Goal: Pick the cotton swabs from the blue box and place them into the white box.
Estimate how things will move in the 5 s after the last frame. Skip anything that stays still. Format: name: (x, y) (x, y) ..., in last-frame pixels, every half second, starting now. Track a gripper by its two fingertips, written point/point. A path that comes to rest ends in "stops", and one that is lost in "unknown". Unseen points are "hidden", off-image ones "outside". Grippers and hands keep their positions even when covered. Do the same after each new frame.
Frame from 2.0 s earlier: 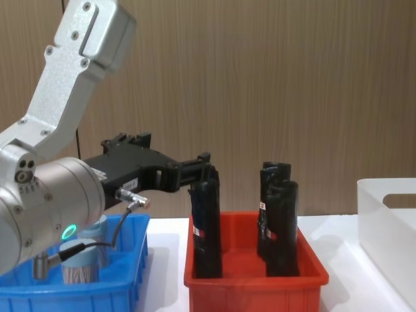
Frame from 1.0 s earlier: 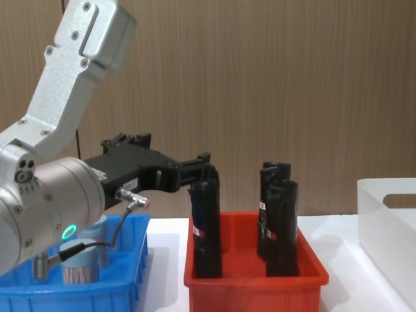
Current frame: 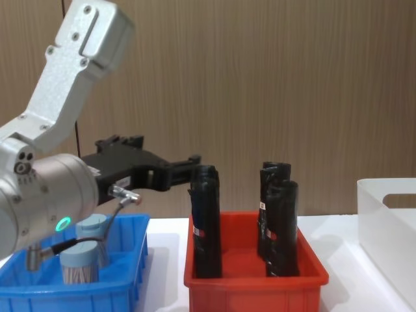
clear cotton swab jar with blue lid: (80, 265) (80, 265) (80, 265) (80, 265) (80, 265) (80, 265) (81, 265) (84, 264) (97, 245) (120, 198) (150, 156)
left gripper: (139, 143)/(196, 162) (98, 161)/(155, 176) (74, 183)/(130, 191) (57, 206)/(113, 209) (45, 225)/(100, 227) (44, 238)/(97, 240) (52, 244)/(100, 245) (65, 246)/(103, 247) (87, 226)/(113, 227) (112, 175)/(136, 177) (142, 129)/(165, 132)

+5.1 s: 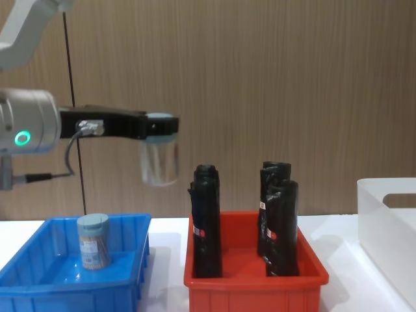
clear cotton swab jar with blue lid: (159, 150) (200, 137) (241, 125) (264, 116) (269, 113) stops
left gripper: (151, 122)/(174, 125) (194, 107)/(213, 109) (236, 91)/(252, 92) (261, 81)/(275, 81) (266, 78)/(281, 78) stops
right gripper: outside outside outside outside outside outside outside outside (410, 78)/(415, 75) (399, 77)/(415, 74) (376, 110)/(403, 96)

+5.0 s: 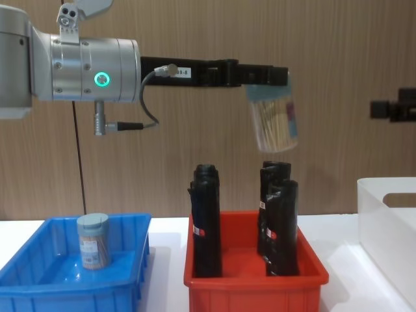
right gripper: (376, 110)/(403, 96) (358, 126)/(386, 110) (345, 127)/(371, 111) (328, 125)/(354, 109) (311, 124)/(336, 107) (296, 123)/(320, 107) (289, 129)/(311, 113) (282, 135)/(303, 118) (276, 138)/(298, 120) (271, 138)/(292, 121) (270, 137)/(288, 123)

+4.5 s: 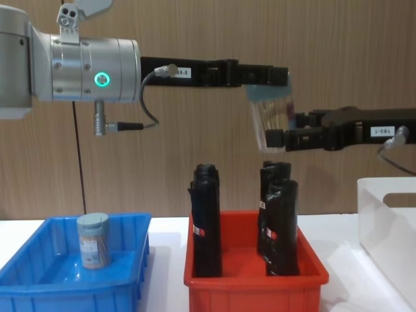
clear cotton swab jar with blue lid: (271, 112) (270, 112) (270, 112) (271, 112) (286, 115) (322, 121) (377, 123) hidden hidden hidden hidden
left gripper: (268, 77)/(283, 77) (267, 77)/(282, 76) (264, 77)/(283, 76) (255, 78)/(286, 76) (251, 79)/(287, 76) stops
right gripper: (271, 138)/(292, 121) (270, 137)/(288, 123) (270, 135)/(285, 123) (270, 133)/(281, 123) (284, 136)/(294, 128) (318, 141)/(330, 134) (370, 141)/(384, 136) outside outside outside outside

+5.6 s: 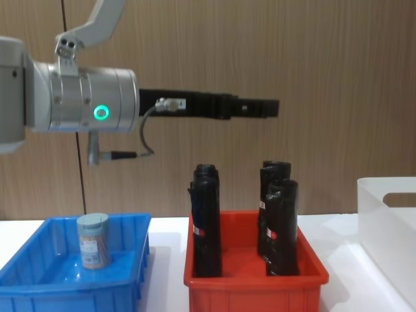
left gripper: (234, 103)/(274, 109) (213, 120)/(257, 132) (192, 132)/(241, 149) (170, 139)/(224, 159) (149, 140)/(208, 160) stops
right gripper: outside outside (396, 175)/(415, 161) (376, 179)/(415, 163) (361, 175)/(415, 158) (361, 174)/(415, 157) (356, 175)/(412, 159) (345, 179)/(401, 166) (331, 185)/(385, 173) (312, 194)/(361, 182) (295, 201)/(341, 188)

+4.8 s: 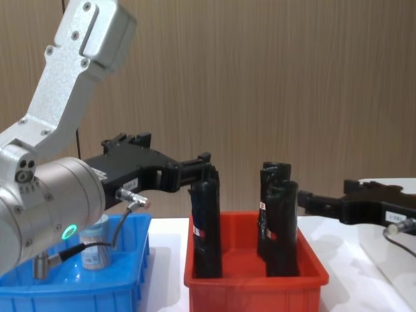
black garbage bag roll: (282, 234) (282, 234) (282, 234) (282, 234) (282, 234) (282, 234) (283, 234) (282, 226) (300, 194) (334, 146) (369, 99)
right gripper: (302, 199)/(348, 187) (286, 204)/(333, 190) (276, 205)/(322, 191) (272, 204)/(317, 190) (268, 206)/(312, 192) (265, 207)/(304, 194) (265, 207)/(296, 196) (266, 200)/(292, 190) (285, 166)/(311, 158) (321, 114)/(348, 109) (356, 63)/(384, 61)

